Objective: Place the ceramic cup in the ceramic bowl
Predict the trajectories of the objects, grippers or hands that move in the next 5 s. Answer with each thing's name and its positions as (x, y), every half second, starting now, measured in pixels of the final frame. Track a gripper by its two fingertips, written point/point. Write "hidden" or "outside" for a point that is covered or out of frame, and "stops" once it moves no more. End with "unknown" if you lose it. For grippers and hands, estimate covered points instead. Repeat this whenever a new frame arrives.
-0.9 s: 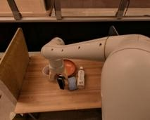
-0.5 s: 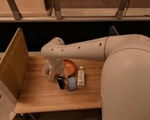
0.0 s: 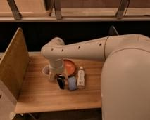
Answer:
robot's right gripper: (52, 79)/(67, 77) (52, 79)/(67, 77) (53, 77)/(68, 75) (57, 71)/(71, 69) (56, 68)/(70, 66) (54, 66)/(68, 63) (53, 65)/(65, 62) (52, 67)/(64, 64) (49, 66)/(60, 62) (46, 67)/(57, 64) (48, 69)/(58, 67)

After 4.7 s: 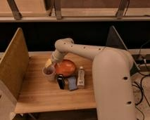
white ceramic cup: (49, 73) (47, 71) (45, 70) (43, 68) (43, 63) (54, 58) (62, 60) (63, 63) (64, 64) stops
robot's right gripper: (46, 68)/(57, 65) (49, 70)/(57, 68) (53, 69)/(53, 69) (47, 66)/(47, 66) (47, 60)/(48, 60) (59, 56)/(60, 56) (67, 59)/(68, 59) (68, 62)/(69, 62) (69, 62)/(70, 62) (69, 63)/(70, 64) (66, 64)/(71, 64)

